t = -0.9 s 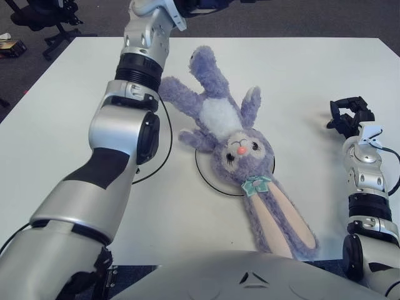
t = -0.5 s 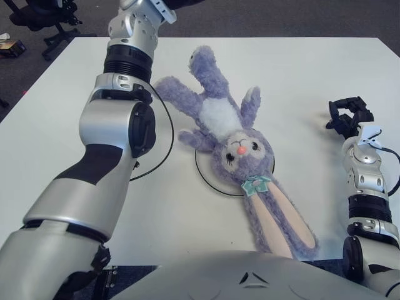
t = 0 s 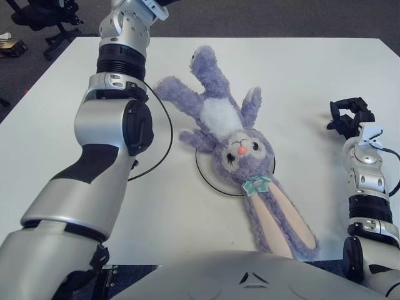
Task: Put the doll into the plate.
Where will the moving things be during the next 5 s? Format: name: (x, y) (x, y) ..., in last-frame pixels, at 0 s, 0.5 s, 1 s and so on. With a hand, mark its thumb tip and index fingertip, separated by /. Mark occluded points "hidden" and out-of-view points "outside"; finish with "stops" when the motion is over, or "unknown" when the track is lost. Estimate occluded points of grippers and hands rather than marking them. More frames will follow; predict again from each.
left robot hand: outside outside outside outside outside outside (178, 32)/(173, 6) (165, 39)/(161, 16) (160, 42)/(155, 21) (160, 53)/(156, 33) (159, 68)/(157, 50)
right robot hand: (342, 116)/(331, 104) (341, 116)/(330, 104) (341, 116)/(329, 104) (341, 117)/(329, 105) (338, 117)/(327, 106) (328, 111)/(316, 100) (311, 101)/(300, 90) (306, 98)/(294, 88) stops

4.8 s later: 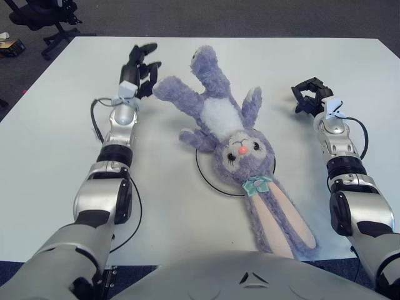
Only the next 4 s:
left robot hand: (160, 64)/(156, 46) (158, 75)/(158, 57) (156, 87)/(159, 68) (153, 94)/(161, 75) (149, 95)/(158, 80) (146, 95)/(155, 83) (145, 95)/(153, 85) (146, 95)/(153, 86) (148, 96)/(153, 86)
right robot hand: (304, 97)/(292, 88) (302, 96)/(294, 90) (300, 95)/(295, 91) (299, 94)/(296, 91) (297, 94)/(295, 92) (295, 96)/(293, 93) (295, 98)/(292, 95) stops

